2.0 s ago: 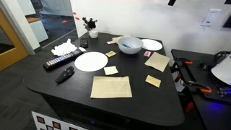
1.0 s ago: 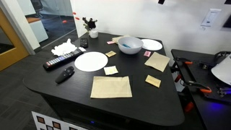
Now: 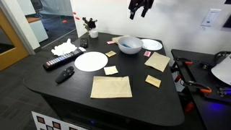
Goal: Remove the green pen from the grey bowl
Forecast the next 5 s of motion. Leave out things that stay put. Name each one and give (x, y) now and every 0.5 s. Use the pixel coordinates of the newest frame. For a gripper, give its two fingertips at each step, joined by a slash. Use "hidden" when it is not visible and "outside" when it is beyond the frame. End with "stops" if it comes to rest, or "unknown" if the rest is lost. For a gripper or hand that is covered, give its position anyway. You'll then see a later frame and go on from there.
blue-green pen: (129, 47) (129, 47) (129, 47) (129, 47) (129, 47) (129, 47) (129, 47) (129, 47) (129, 47) (130, 46) (131, 41)
gripper: (142, 17)/(131, 19) (139, 26)/(129, 28) (136, 34)/(126, 36) (136, 36)/(126, 38) (136, 38)/(127, 41) (137, 40)/(127, 44) (135, 42)/(126, 45) (135, 44)/(125, 47) (131, 46)/(126, 48) (129, 47)/(128, 48) (129, 43)/(128, 44)

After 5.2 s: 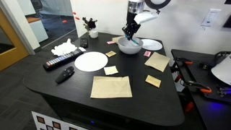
blue-green pen: (132, 40) (134, 30) (140, 27) (150, 31) (155, 38) (151, 50) (145, 57) (138, 65) (133, 72) (131, 74) (129, 77)
gripper: (130, 39)/(129, 39) (131, 29)/(130, 29) (137, 27)/(136, 27) (147, 31)/(145, 31) (152, 37)/(150, 38) (147, 50)/(146, 51) (140, 61)/(139, 62) (133, 68)/(131, 69) (130, 69)/(128, 71) (134, 59)/(123, 64) (143, 48)/(130, 54)

